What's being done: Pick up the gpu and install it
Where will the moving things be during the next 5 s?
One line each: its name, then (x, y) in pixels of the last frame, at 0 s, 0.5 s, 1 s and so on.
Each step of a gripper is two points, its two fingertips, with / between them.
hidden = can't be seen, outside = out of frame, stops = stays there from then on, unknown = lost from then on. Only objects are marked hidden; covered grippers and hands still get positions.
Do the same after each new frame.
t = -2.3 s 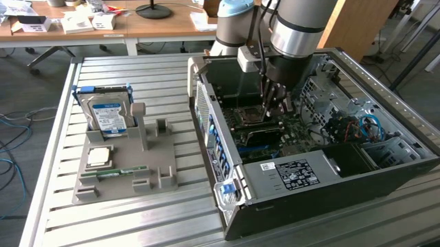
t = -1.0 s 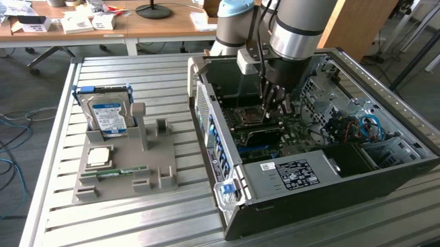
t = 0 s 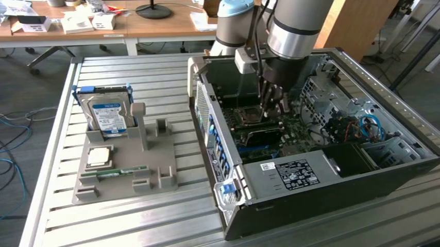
gripper: (263, 120)/(263, 120) (263, 122)/(263, 122) (262, 122)/(262, 122) (262, 122)/(262, 123) (260, 123)/(260, 123) (259, 123)/(259, 123) (258, 124)/(259, 124) stops

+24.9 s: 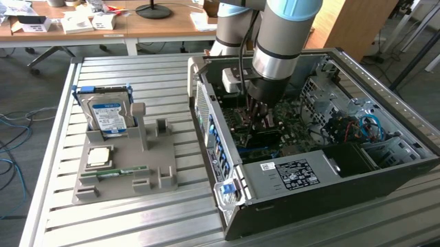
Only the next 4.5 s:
gripper: (252, 132)/(252, 132) (252, 132)/(252, 133) (252, 132)/(252, 133) (252, 132)/(252, 133) (252, 132)/(252, 133) (252, 132)/(252, 132) (253, 130)/(253, 130) (254, 127)/(254, 127) (255, 124)/(255, 124) (256, 121)/(256, 121)

